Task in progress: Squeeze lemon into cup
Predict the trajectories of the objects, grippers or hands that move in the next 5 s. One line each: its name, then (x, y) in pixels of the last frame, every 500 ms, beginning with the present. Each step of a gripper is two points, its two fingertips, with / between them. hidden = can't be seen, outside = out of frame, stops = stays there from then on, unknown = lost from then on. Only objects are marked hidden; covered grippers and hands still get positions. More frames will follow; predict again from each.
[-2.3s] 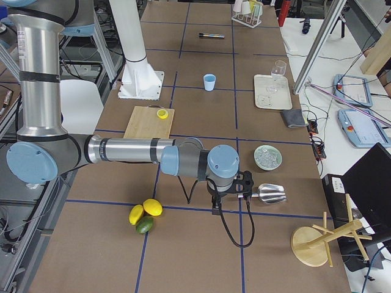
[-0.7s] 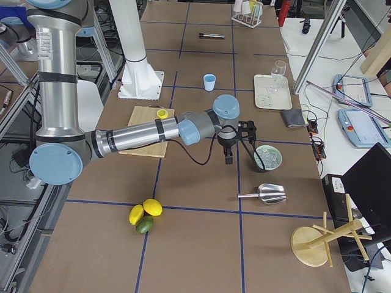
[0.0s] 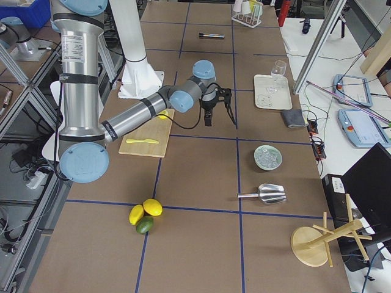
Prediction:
robot's left gripper: outside outside outside outside/(227, 2) stops
robot's right gripper: (210, 110)/(209, 125) (192, 99)/(190, 112) (175, 100)/(172, 112) (167, 105)/(164, 116) (165, 107)/(162, 118) (164, 107)/(161, 119) (164, 108)/(161, 119) (164, 109)/(161, 119) (165, 111)/(163, 118) (166, 110)/(164, 117) (166, 109)/(164, 114)

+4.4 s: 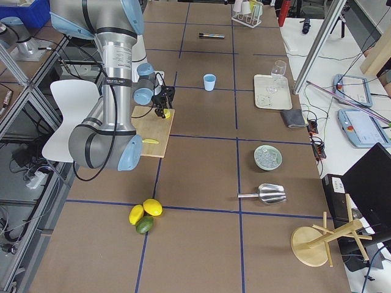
yellow lemon slice: (166, 113) (166, 111) (167, 109) (169, 105) (178, 95) (190, 81) (199, 73) (207, 70) (213, 68) (216, 70) hidden
robot's left gripper: outside/(226, 5) outside/(226, 5) outside/(226, 5) outside/(226, 4) outside/(226, 4) (229, 2)/(226, 6) (225, 15)/(223, 20) (224, 21)/(222, 26) stops
robot's right gripper: (166, 110)/(164, 118) (166, 109)/(164, 115) (165, 108)/(164, 112) (168, 105)/(167, 110) (177, 97)/(175, 103) (191, 81)/(189, 87) (198, 72)/(196, 78) (205, 68)/(203, 73) (214, 69)/(213, 74) (216, 70)/(214, 76) (213, 71)/(211, 77)

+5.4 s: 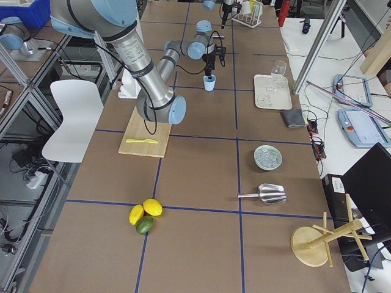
steel muddler with black tip: (211, 35) (211, 35) (211, 35) (211, 35) (211, 35) (211, 35) (212, 35) (218, 31) (223, 28) (227, 27) (230, 26)
robot's left gripper: (224, 23)/(222, 29) (224, 23)/(222, 29) (221, 29)/(220, 35) (220, 31)/(219, 37) (219, 32)/(218, 38) (218, 33)/(217, 39) (218, 36)/(217, 38) (221, 33)/(221, 35) (233, 26)/(233, 28) (240, 28)/(240, 30) (238, 22)/(238, 24)
robot's right gripper: (212, 71)/(210, 78) (212, 70)/(209, 80) (217, 75)/(214, 84) (224, 83)/(223, 94) (229, 87)/(229, 99) (230, 87)/(230, 99) (230, 88)/(230, 100) (233, 90)/(233, 102) (234, 104)/(236, 116) (231, 120)/(234, 134) (226, 135)/(229, 151)

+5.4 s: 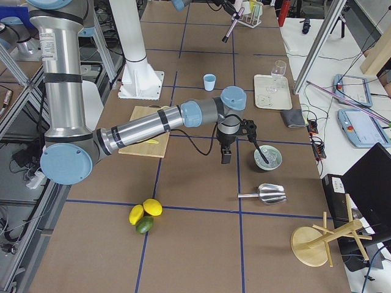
steel muddler with black tip: (233, 25) (235, 23) (231, 29) (224, 41) (218, 51) (214, 58) (214, 62) (213, 65) (212, 68) (211, 70) (211, 66)
robot's left gripper: (240, 18)/(239, 19) (242, 16)/(241, 16) (238, 20)/(236, 21) (229, 33)/(228, 35) (223, 44)/(220, 46) (219, 51)/(217, 53) (218, 55)/(216, 57) (218, 59)/(216, 61) (217, 62)/(215, 64) stops
robot's right gripper: (222, 146)/(224, 163) (223, 163)/(224, 182) (226, 175)/(227, 195) (227, 181)/(226, 202) stops

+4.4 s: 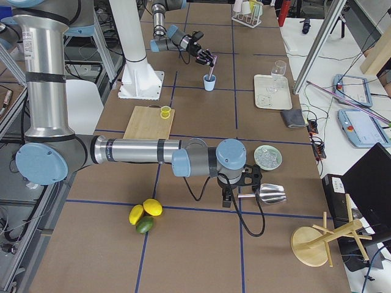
steel muddler with black tip: (211, 71) (211, 67) (211, 63) (214, 55) (217, 45) (217, 38) (213, 36) (209, 35) stops
robot's left gripper: (216, 64)/(214, 66) (216, 65)/(213, 67) (216, 58)/(213, 60) (216, 47)/(213, 49) (223, 34)/(220, 37) (221, 30)/(218, 32) (216, 28)/(213, 30) (215, 31)/(212, 32) (215, 37)/(213, 39) (210, 36)/(208, 38) (215, 34)/(214, 36)

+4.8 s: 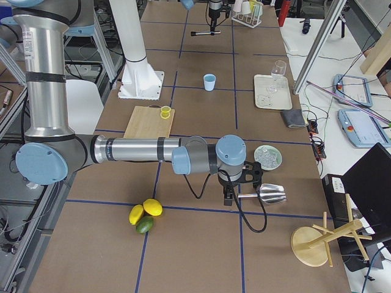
steel muddler with black tip: (205, 33) (207, 36) (209, 39) (210, 41) (210, 43) stops
robot's left gripper: (213, 33)/(212, 36) (215, 36)/(215, 39) (215, 38)/(215, 41) (217, 41)/(217, 44) (217, 42)/(217, 45) (217, 41)/(217, 46) (219, 37)/(218, 45) (228, 25)/(226, 33) (236, 1)/(233, 9) outside outside

